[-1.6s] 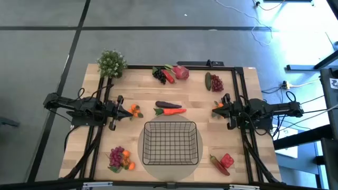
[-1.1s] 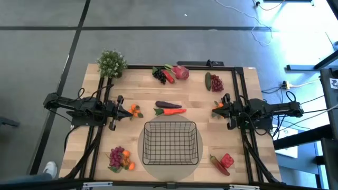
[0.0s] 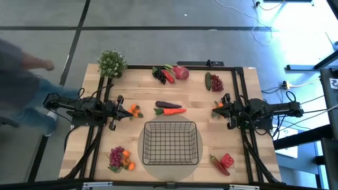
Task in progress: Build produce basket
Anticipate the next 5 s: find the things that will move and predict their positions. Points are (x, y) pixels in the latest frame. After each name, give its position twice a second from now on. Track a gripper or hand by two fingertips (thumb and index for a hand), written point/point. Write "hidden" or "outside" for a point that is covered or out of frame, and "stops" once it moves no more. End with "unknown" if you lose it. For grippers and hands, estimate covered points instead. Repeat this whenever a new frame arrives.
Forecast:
person's hand: (53, 65)/(51, 70) (94, 49)/(92, 54) (134, 40)/(130, 45) (170, 41)/(167, 45) (207, 43)/(203, 46) (253, 52)/(249, 55) (293, 56)/(287, 59) (313, 45)/(307, 47) (313, 41)/(307, 41) (314, 39)/(307, 40) (301, 30)/(296, 32)
robot's left gripper: (132, 115)/(132, 115) (132, 115)/(132, 115) (131, 111)/(131, 111) (129, 100)/(129, 100) (129, 93)/(129, 93) (129, 91)/(129, 91) (129, 88)/(129, 88) (128, 86)/(128, 86) stops
robot's right gripper: (213, 110)/(213, 110) (215, 96)/(215, 96) (205, 88)/(205, 88) (210, 89)/(212, 87) (209, 93)/(212, 92) (197, 88)/(199, 85) (184, 73)/(186, 71) (180, 67)/(182, 66) (179, 67)/(181, 65) (178, 71)/(180, 69) (179, 69)/(181, 66)

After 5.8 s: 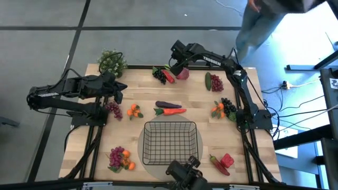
pink dragon fruit: (179, 72) (179, 72) (179, 73) (180, 73) (180, 73) (180, 72) (171, 81) (163, 98) (172, 98) (182, 99) (183, 102)
person's hand: (259, 8)/(258, 13) (264, 3)/(266, 6) outside outside outside outside outside outside outside outside outside
robot's left gripper: (128, 86)/(128, 86) (128, 86)/(128, 86) (128, 86)/(128, 86) (128, 86)/(128, 86) (128, 86)/(128, 86) (128, 86)/(128, 86) (126, 88)/(126, 88) (128, 93)/(128, 93) (128, 97)/(128, 97) (128, 100)/(128, 100) (128, 101)/(128, 101)
robot's right gripper: (178, 69)/(181, 65) (178, 69)/(181, 66) (179, 69)/(181, 67) (180, 69)/(180, 69) (178, 67)/(178, 67) (177, 65)/(177, 65) (171, 74)/(171, 74) (167, 92)/(167, 92) (183, 93)/(183, 93) (192, 96)/(192, 96) (183, 91)/(183, 91)

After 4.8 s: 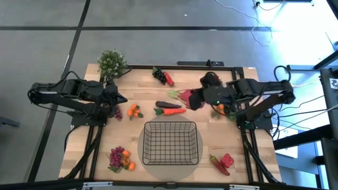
pink dragon fruit: (188, 99) (175, 106) (164, 115) (161, 126) (158, 133) (159, 136) (159, 136) (158, 138) stops
robot's right gripper: (191, 92)/(191, 92) (174, 97)/(174, 97) (170, 106)/(170, 106) (164, 117)/(164, 117) (161, 125)/(161, 125) (161, 127)/(161, 127) (161, 129)/(162, 128) (161, 131)/(161, 130) (157, 138)/(157, 136) (162, 140)/(162, 137) (162, 139)/(161, 137)

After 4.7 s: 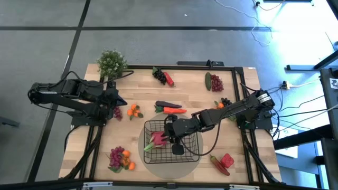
robot's right gripper: (162, 140)/(161, 137) (161, 140)/(160, 138) (155, 143)/(155, 140) (155, 141)/(154, 139) (154, 138)/(153, 135) (155, 140)/(154, 137) (154, 140)/(153, 138) (153, 136)/(152, 133) (152, 128)/(152, 128) (151, 124)/(151, 124) (158, 107)/(158, 107)

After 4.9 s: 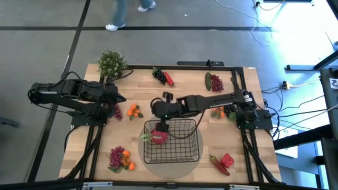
robot's right gripper: (155, 111)/(155, 111) (181, 94)/(181, 94) (198, 96)/(198, 96) (211, 99)/(211, 99) (203, 100)/(205, 98) (185, 106)/(185, 102) (181, 112)/(181, 109) (179, 111)/(179, 108) (176, 108)/(175, 105) (173, 102)/(174, 99) (173, 105)/(174, 103)

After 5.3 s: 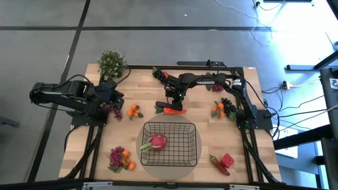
purple eggplant: (168, 105) (166, 106) (164, 100) (157, 94) (158, 106) (160, 119) (163, 136) (166, 141) (169, 144) (171, 146) (172, 148)
robot's right gripper: (174, 107)/(174, 105) (173, 108)/(173, 107) (169, 102)/(169, 102) (164, 97)/(164, 96) (162, 103)/(162, 103) (165, 126)/(165, 125) (167, 139)/(168, 139) (170, 144)/(171, 142) (169, 144)/(171, 141) (169, 141)/(171, 138) (168, 130)/(170, 127)

